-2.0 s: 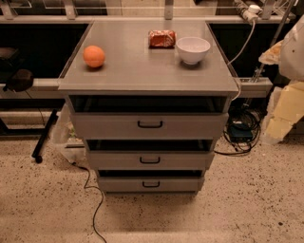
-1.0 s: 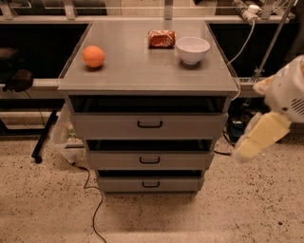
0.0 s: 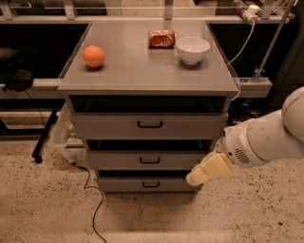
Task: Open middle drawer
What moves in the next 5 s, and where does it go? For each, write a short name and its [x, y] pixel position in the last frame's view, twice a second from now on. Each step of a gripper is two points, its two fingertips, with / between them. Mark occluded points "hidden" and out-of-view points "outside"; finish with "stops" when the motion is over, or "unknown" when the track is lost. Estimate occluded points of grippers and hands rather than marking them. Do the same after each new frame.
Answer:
robot gripper with yellow fingers: [189, 181]/[225, 130] [188, 178]/[223, 130] [181, 172]/[212, 136] [176, 164]/[197, 143] [176, 155]/[181, 150] [177, 153]/[180, 150] [177, 153]/[180, 150] [176, 153]/[178, 150] [172, 150]/[175, 149] [165, 148]/[167, 146] [162, 147]/[165, 144]

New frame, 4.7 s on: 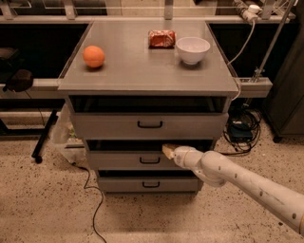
gray drawer with black handle: [150, 155] [150, 155] [150, 155] [150, 155] [150, 155] [150, 156] [150, 157] [150, 158] [151, 161] stops
robot gripper with yellow fingers: [162, 148]/[165, 145] [162, 147]/[164, 144] [164, 146]/[166, 143] [166, 145]/[169, 143] [169, 144]/[171, 142] [170, 146]/[173, 143] [172, 147]/[174, 145] [173, 148]/[176, 146] [177, 152]/[180, 149] [178, 153]/[180, 150] [179, 156]/[181, 154]

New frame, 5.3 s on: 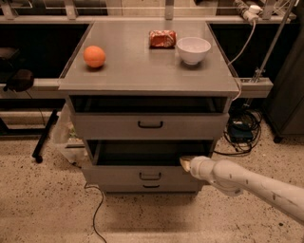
gray drawer with black handle: [150, 164] [150, 165] [150, 167] [151, 169] [151, 171] [151, 173] [151, 178] stops
robot gripper with yellow fingers: [180, 159]/[182, 157] [180, 161]/[183, 159] [182, 164]/[184, 162] [184, 168]/[186, 166] [185, 172]/[188, 169] [187, 175]/[189, 173] [190, 184]/[191, 181] [188, 185]/[190, 181] [184, 186]/[185, 183] [182, 187]/[184, 183] [181, 188]/[183, 184]

